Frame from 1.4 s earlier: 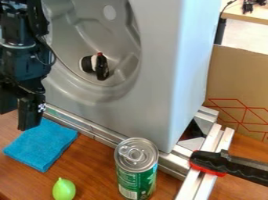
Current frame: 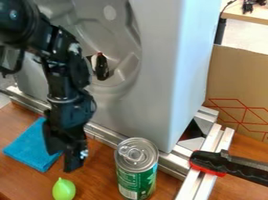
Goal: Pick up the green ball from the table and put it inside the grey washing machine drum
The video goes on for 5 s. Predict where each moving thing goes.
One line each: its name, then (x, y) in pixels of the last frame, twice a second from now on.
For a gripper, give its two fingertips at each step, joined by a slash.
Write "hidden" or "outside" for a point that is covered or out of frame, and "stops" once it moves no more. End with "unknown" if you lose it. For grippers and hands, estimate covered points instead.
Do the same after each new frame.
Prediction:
green ball: (64, 190) (64, 190) (64, 190) (65, 191) (54, 168) (28, 112) (23, 65) (42, 58) (47, 56) (60, 53) (71, 57)
black robot gripper: (53, 152)/(72, 170) (57, 167)/(76, 186) (54, 179)/(73, 196) (52, 190)/(71, 198) (44, 170)/(60, 179) (20, 116)/(35, 127) (18, 71)/(29, 80) (39, 64)/(48, 72) (45, 62)/(53, 69) (58, 58)/(66, 64) (69, 61)/(78, 67)

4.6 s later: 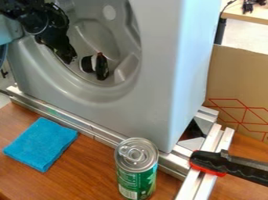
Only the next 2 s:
green ball: (64, 52) (73, 58) (75, 63) (73, 64) (85, 70)
black and white toy with red tip: (95, 66) (98, 65) (100, 66) (104, 66) (104, 66)
black robot gripper: (62, 58)/(70, 63) (70, 62)/(80, 68) (67, 59)/(83, 71) (54, 60)/(73, 73) (39, 72)/(59, 89)

